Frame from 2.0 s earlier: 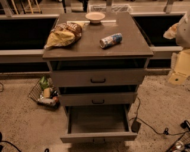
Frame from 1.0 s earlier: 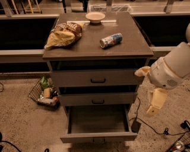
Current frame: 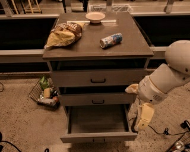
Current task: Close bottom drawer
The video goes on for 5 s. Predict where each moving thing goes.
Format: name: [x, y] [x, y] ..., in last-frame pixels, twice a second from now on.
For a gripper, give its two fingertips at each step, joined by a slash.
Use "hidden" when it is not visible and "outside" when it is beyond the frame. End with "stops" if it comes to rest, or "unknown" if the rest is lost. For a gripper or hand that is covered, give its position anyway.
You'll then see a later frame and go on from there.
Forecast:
robot gripper with yellow fingers: [126, 91]/[137, 129] [117, 106]/[129, 143] [110, 120]/[122, 151] [107, 125]/[121, 151] [106, 130]/[119, 151] [107, 137]/[119, 151] [107, 142]/[119, 151] [106, 144]/[118, 151] [106, 147]/[118, 151] [108, 146]/[117, 151] [109, 147]/[115, 151]

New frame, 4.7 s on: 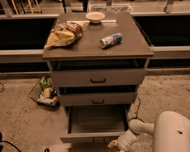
grey bottom drawer: [98, 124] [98, 124] [98, 124] [98, 124] [98, 124] [98, 124] [98, 123] [98, 122] [98, 120] stops
robot gripper with yellow fingers: [108, 146]/[117, 151] [109, 148]/[114, 151] [110, 150]/[112, 151] [111, 148]/[113, 150] [112, 146]/[114, 148] [113, 144]/[114, 146] [112, 143]/[113, 145] [112, 138]/[116, 148] [112, 133]/[119, 150] [112, 130]/[120, 150] [113, 132]/[118, 144]

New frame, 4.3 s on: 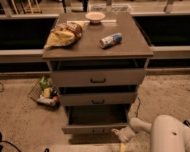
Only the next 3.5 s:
grey bottom drawer: [98, 119] [98, 119] [98, 119] [98, 119] [98, 118] [98, 117] [98, 117] [98, 115]
robot gripper with yellow fingers: [112, 130]/[121, 151] [113, 131]/[119, 146] [114, 132]/[117, 140] [115, 132]/[116, 134] [116, 129]/[117, 131] [116, 128]/[116, 130] [116, 125]/[117, 133] [117, 120]/[119, 138]

